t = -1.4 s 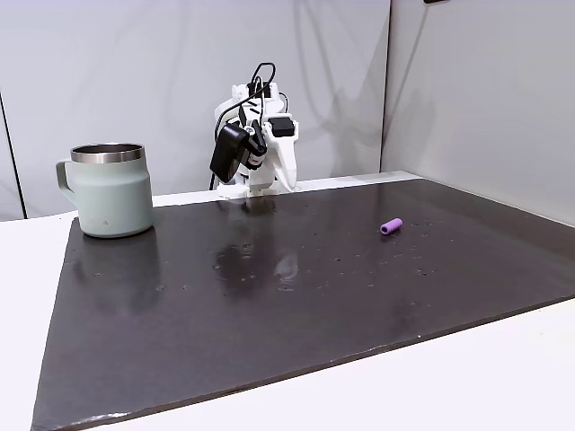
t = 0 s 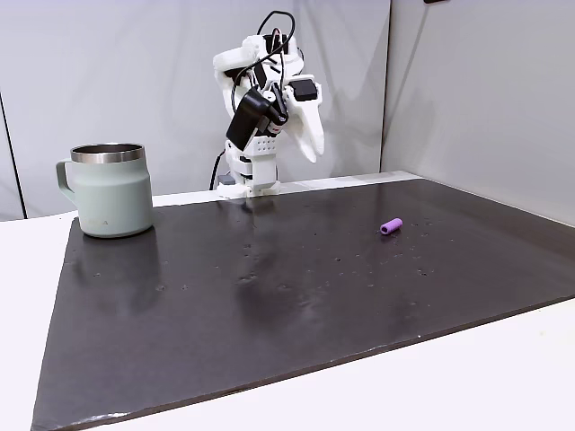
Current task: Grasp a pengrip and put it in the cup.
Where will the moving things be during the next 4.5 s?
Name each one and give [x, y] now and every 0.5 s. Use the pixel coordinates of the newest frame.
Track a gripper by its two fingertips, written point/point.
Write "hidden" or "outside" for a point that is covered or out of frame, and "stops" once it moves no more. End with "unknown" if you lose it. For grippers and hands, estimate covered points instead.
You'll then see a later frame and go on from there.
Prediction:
purple pen grip: [391, 226] [391, 226] [391, 226] [390, 226] [376, 215] [329, 174] [282, 132] [227, 113] [166, 107] [105, 102]
white robot gripper: [321, 154]/[314, 162] [360, 180]/[345, 183] [391, 209]/[371, 207] [397, 228]/[379, 224] [382, 218]/[372, 214] [335, 176]/[327, 172] [287, 134]/[282, 131] [231, 114]/[229, 111] [169, 110]/[169, 106] [108, 105]/[110, 102]

